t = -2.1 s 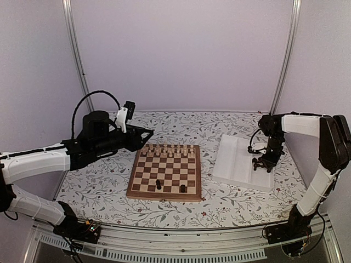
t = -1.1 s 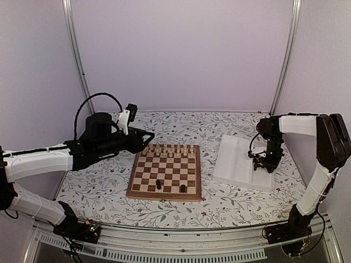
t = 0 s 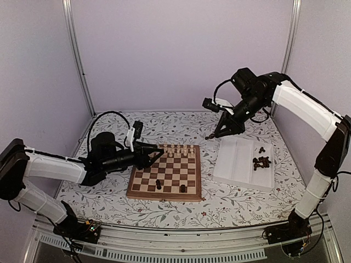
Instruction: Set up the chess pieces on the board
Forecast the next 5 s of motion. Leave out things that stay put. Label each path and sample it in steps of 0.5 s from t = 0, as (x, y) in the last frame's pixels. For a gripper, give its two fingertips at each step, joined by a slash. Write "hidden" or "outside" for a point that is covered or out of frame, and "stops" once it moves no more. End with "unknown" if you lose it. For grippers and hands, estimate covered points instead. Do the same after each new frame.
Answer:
dark chess pawn: (208, 138) (197, 133) (197, 135) (197, 136) (197, 136) (198, 137) hidden hidden hidden hidden hidden
small dark chess piece: (212, 136) (201, 131) (201, 133) (201, 135) (201, 135) (201, 136) (207, 145) (214, 156) (214, 160) (213, 161) (213, 163)
robot's left gripper: (157, 147)/(164, 151) (184, 138)/(187, 144) (192, 135)/(194, 139) (194, 135)/(195, 138) (195, 136)/(196, 138) (196, 139)/(196, 140) (189, 128)/(190, 129) (134, 170)/(136, 171) (130, 181)/(131, 182) (135, 180)/(137, 181) (134, 178)/(139, 181)
robot's right gripper: (216, 136)/(216, 134) (205, 132)/(204, 131) (205, 134)/(204, 132) (204, 135)/(204, 134) (204, 135)/(204, 134) (204, 136)/(204, 134) (211, 151)/(211, 149) (216, 156)/(216, 154) (215, 161)/(215, 159) stops

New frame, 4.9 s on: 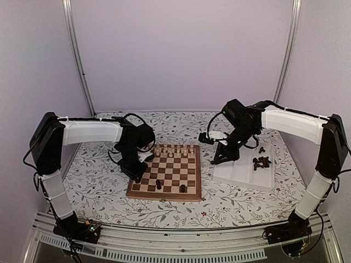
small dark chess piece: (213, 162) (211, 167) (199, 178) (194, 181) (194, 184) (193, 187) stops
robot's left gripper: (134, 179)/(139, 182) (139, 156)/(146, 160) (131, 143)/(139, 147) (130, 145)/(138, 148) (130, 147)/(138, 151) (130, 149)/(138, 152) (129, 150)/(137, 153) (135, 136)/(143, 139) (153, 120)/(161, 126) (159, 127)/(166, 132) (162, 130)/(169, 136)
robot's right gripper: (215, 163)/(215, 161) (213, 168)/(213, 166) (200, 179)/(200, 177) (195, 184)/(194, 182) (194, 188)/(193, 186) (193, 191)/(192, 186) (194, 188)/(192, 178) (233, 138)/(239, 118) (263, 142)/(265, 138) (260, 165)/(261, 162) (261, 169)/(262, 166)

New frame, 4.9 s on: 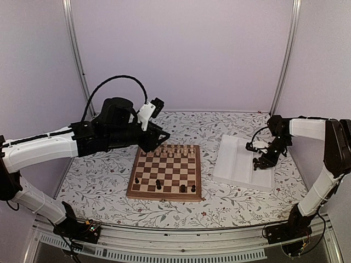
dark chess rook: (255, 161) (255, 161) (255, 161) (255, 161) (255, 160) (256, 160) (252, 159) (228, 155) (205, 152) (196, 152) (192, 153)
robot's left gripper: (162, 130)/(169, 136) (162, 131)/(170, 137) (166, 136)/(173, 142) (167, 137)/(174, 143) (170, 141)/(177, 148) (173, 141)/(180, 148) (169, 139)/(177, 145) (152, 139)/(160, 144) (172, 147)/(178, 150) (182, 151)/(187, 152) (187, 152)/(191, 151)
robot's right gripper: (261, 168)/(263, 164) (260, 171)/(261, 168) (260, 167)/(262, 163) (258, 167)/(260, 163) (259, 168)/(260, 166) (263, 163)/(264, 162) (254, 162)/(254, 160) (233, 162)/(233, 159) (202, 153)/(202, 150) (195, 154)/(195, 150) (192, 156)/(192, 153)

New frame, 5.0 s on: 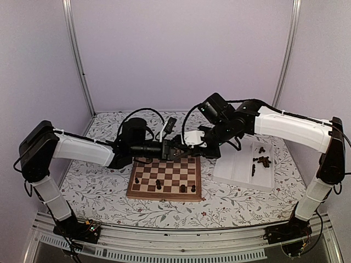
dark chess rook: (191, 153) (191, 154) (193, 153) (191, 145) (193, 141) (194, 138) (195, 138) (192, 137) (179, 141) (174, 170) (174, 177)
robot's left gripper: (188, 152)/(191, 151) (191, 154)/(192, 154) (188, 152)/(189, 152) (186, 145)/(187, 145) (187, 141)/(188, 141) (190, 139)/(191, 139) (191, 138)/(192, 138) (190, 140)/(193, 141) (147, 121)/(155, 123) (123, 129)/(132, 130) (127, 134)/(136, 136)
robot's right gripper: (192, 156)/(192, 153) (193, 157)/(192, 153) (198, 156)/(197, 143) (209, 128)/(209, 127) (202, 136)/(200, 140) (198, 139)/(196, 143) (197, 138)/(196, 141) (196, 139)/(195, 140) (180, 142)/(181, 141) (173, 176)/(173, 174) (173, 176)/(174, 168)

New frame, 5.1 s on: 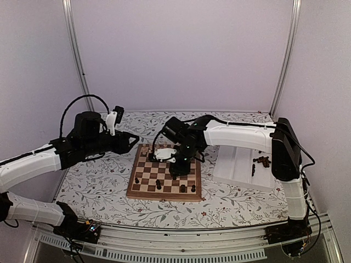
dark chess rook: (174, 176) (174, 176) (174, 176) (173, 174) (170, 170) (147, 172) (142, 177) (138, 182) (134, 187) stops
robot's left gripper: (130, 137)/(139, 138) (157, 150)/(165, 156) (168, 167)/(174, 174) (173, 171)/(177, 176) (174, 171)/(176, 172) (146, 170)/(147, 171) (133, 183)/(135, 184) (134, 183)/(137, 184) (133, 184)/(137, 186) (133, 184)/(137, 185) (137, 161)/(145, 163)
robot's right gripper: (173, 176)/(174, 168) (225, 130)/(230, 120) (244, 139)/(249, 131) (243, 138)/(247, 129) (243, 138)/(247, 130) (243, 140)/(247, 132) (241, 142)/(246, 134) (241, 144)/(245, 136) (240, 147)/(244, 138) (239, 148)/(244, 139) (243, 136)/(248, 127)

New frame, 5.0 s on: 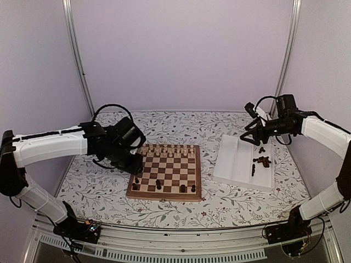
tall dark chess piece: (253, 170) (253, 170) (253, 170) (253, 170) (252, 172) (252, 174) (254, 180) (253, 175) (250, 150) (236, 146) (234, 148)
robot's left gripper: (135, 168)/(142, 171) (168, 140)/(174, 143) (186, 146)/(191, 151) (186, 146)/(191, 150) (188, 149)/(193, 154) (189, 154)/(194, 159) (191, 156)/(196, 161) (193, 159)/(198, 164) (207, 148)/(212, 152) (224, 144)/(229, 147) (230, 146)/(235, 148)
robot's right gripper: (241, 138)/(246, 129) (259, 153)/(264, 146) (262, 170)/(261, 155) (258, 171)/(255, 160) (256, 173)/(252, 164) (256, 174)/(255, 170) (258, 181)/(256, 175) (260, 180)/(259, 177) (255, 156)/(255, 154) (239, 153)/(239, 150) (237, 154)/(237, 151)

